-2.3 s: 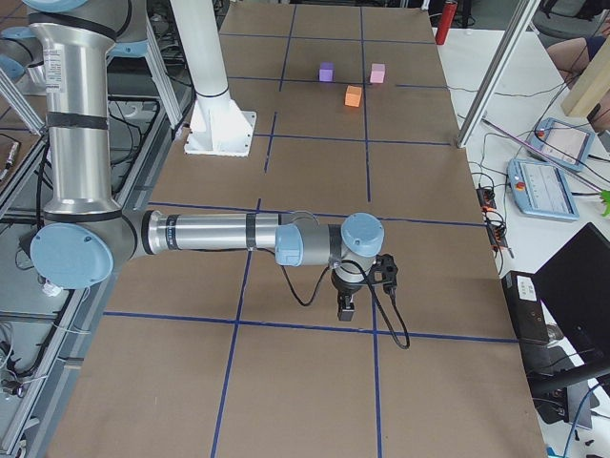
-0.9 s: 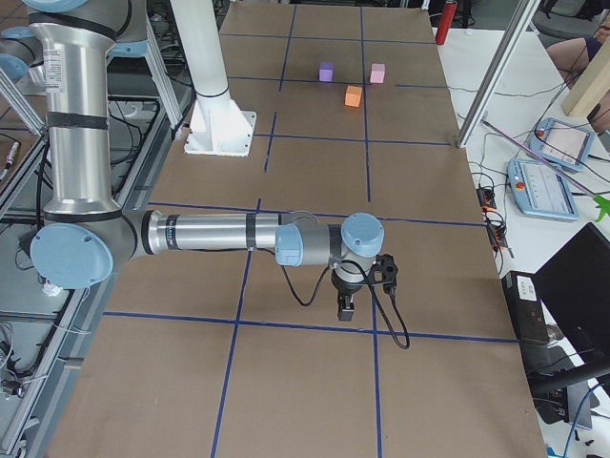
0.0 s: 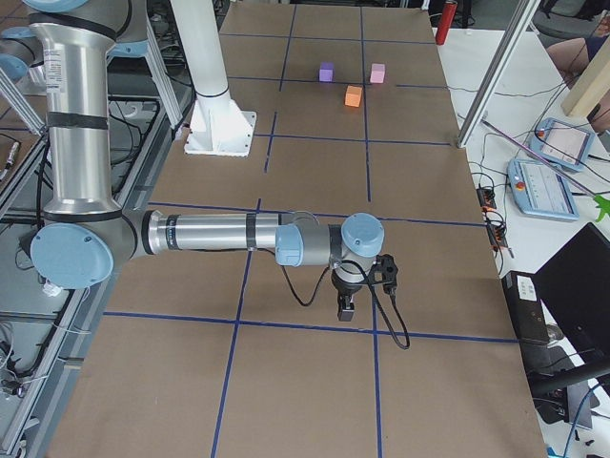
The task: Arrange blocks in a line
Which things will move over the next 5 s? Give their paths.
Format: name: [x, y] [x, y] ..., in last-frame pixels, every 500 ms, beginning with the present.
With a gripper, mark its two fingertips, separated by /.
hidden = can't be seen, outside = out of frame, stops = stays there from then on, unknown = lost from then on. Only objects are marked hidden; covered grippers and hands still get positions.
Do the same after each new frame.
orange block: [354, 96] [354, 96] [354, 96] [354, 96] [354, 96] [354, 96] [354, 96] [354, 96] [359, 81] [361, 70] [359, 69]
right gripper: outside outside outside [354, 79]/[355, 72] [354, 89]/[355, 83] [353, 97]/[354, 90] [352, 100]/[354, 92] [352, 101]/[354, 94] [358, 85]/[359, 78] [361, 74]/[362, 67] [359, 72]/[360, 65]

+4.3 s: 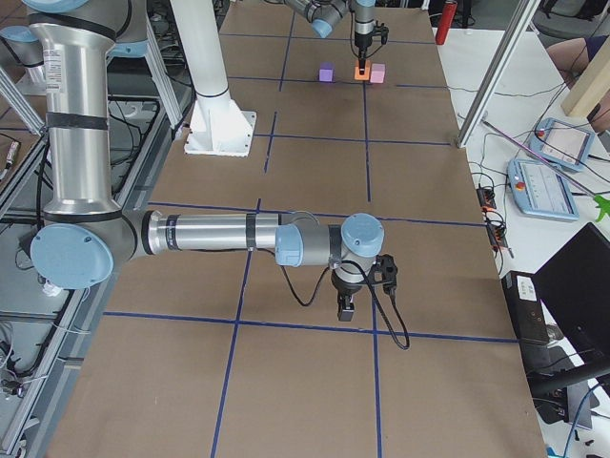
right gripper: [362, 74]/[362, 68] [360, 73]/[360, 66] [357, 71]/[359, 64] [355, 71]/[357, 64] [354, 74]/[356, 67] [353, 76]/[355, 70] [353, 76]/[355, 69] [355, 74]/[356, 66] [360, 62]/[361, 55] [362, 46]/[362, 39] [363, 34]/[363, 28]

